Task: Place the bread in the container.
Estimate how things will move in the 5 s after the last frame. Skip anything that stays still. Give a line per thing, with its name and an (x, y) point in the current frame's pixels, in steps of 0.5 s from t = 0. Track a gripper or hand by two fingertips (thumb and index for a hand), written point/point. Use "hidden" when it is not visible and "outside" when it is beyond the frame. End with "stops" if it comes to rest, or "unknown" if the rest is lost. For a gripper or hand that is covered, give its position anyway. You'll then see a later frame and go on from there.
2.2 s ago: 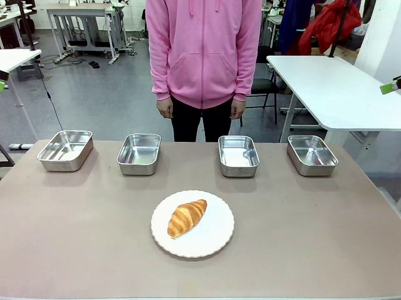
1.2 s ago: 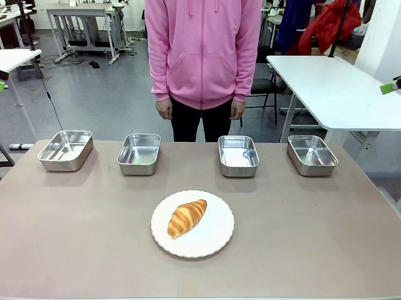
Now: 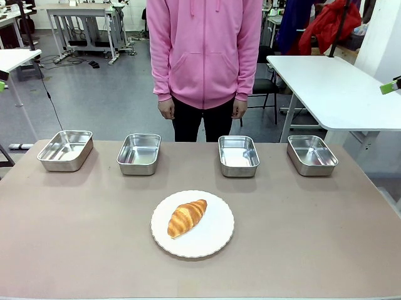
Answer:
hand on the left: (173, 118)/(169, 119) (173, 118)/(169, 119) (173, 118)/(169, 119) (173, 118)/(169, 119) (172, 118)/(169, 119) (172, 118)/(168, 119) (172, 117)/(169, 118) (175, 114)/(172, 116) (179, 116)/(175, 117) (182, 118)/(179, 119) (174, 120)/(170, 121)
hand on the right: (233, 117)/(237, 118) (233, 116)/(237, 118) (233, 116)/(237, 118) (233, 117)/(237, 118) (233, 117)/(236, 118) (232, 118)/(236, 119) (233, 119)/(236, 122) (231, 123)/(235, 130) (231, 125)/(235, 133) stops

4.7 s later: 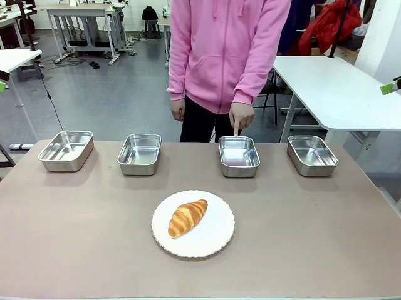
hand on the left: (183, 119)/(180, 120) (168, 121)/(164, 122) stops
robot's right gripper: (396, 84)/(382, 90) (369, 80)/(356, 88) (303, 107)/(286, 119) (274, 141)/(252, 153) (276, 139)/(253, 149) (238, 174)/(204, 171) (209, 204)/(175, 199) (210, 205)/(176, 199) (206, 213)/(176, 200) (203, 220)/(175, 206) (199, 226)/(172, 212)

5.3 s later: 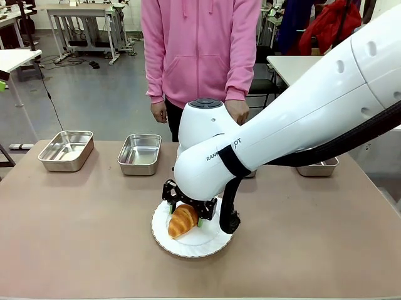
croissant: (187, 218) (183, 217) (181, 212) (196, 179) (221, 133) (227, 133) (233, 135) (237, 142) (240, 151) (240, 151) (236, 155)
robot's right gripper: (197, 225)/(174, 214) (193, 223)/(176, 214) (190, 221)/(178, 215) (196, 177)/(183, 171) (222, 137)/(209, 135) (233, 137)/(221, 136) (232, 137)/(220, 136) (239, 144)/(228, 144) (240, 152)/(230, 152) (247, 149)/(226, 150) (247, 146)/(224, 148)

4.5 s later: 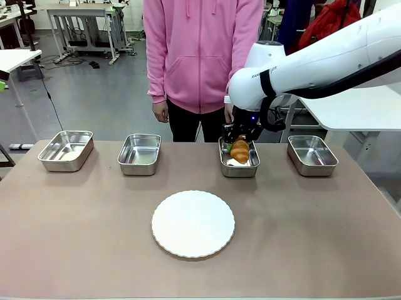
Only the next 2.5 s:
hand on the right: (229, 124)/(236, 136) (229, 124)/(236, 135) (229, 124)/(236, 134) (229, 124)/(235, 133) (229, 123)/(234, 128) (234, 121)/(236, 124)
robot's right gripper: (247, 149)/(226, 150) (247, 146)/(224, 148) (247, 146)/(224, 148) (247, 147)/(224, 148) (250, 139)/(226, 140) (275, 142)/(248, 144)

